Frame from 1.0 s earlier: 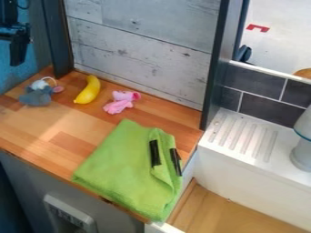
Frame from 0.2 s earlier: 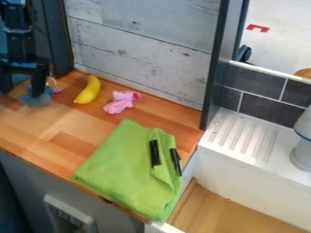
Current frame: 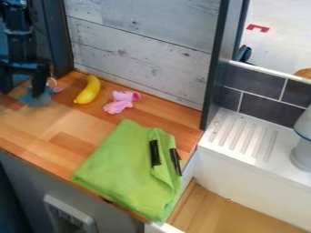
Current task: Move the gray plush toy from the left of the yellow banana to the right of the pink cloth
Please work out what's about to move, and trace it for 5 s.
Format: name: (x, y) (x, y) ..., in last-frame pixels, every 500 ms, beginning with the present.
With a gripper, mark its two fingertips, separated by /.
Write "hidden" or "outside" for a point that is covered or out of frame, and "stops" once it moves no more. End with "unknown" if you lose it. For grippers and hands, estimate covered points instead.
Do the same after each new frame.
gray plush toy: (39, 94) (39, 94) (39, 94) (37, 94) (45, 80) (102, 91) (155, 110) (149, 117) (152, 110) (154, 104) (153, 106)
black robot gripper: (4, 92)/(37, 97) (14, 86)/(45, 90) (24, 91)/(51, 95) (24, 98)/(49, 102) (32, 84)/(58, 87) (90, 94)/(116, 98) (143, 114)/(169, 120) (138, 120)/(161, 127) (141, 113)/(163, 120) (145, 106)/(165, 113) (142, 108)/(164, 114)

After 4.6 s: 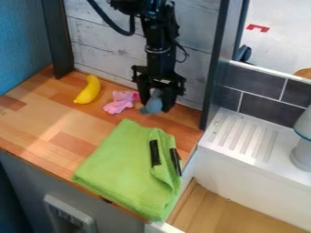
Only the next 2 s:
gray plush toy: (155, 103) (153, 106) (150, 110) (152, 112) (155, 113)
black robot gripper: (145, 105)/(166, 111) (141, 109)/(163, 115) (137, 112)/(161, 118) (126, 104)/(153, 108) (116, 94)/(145, 97)

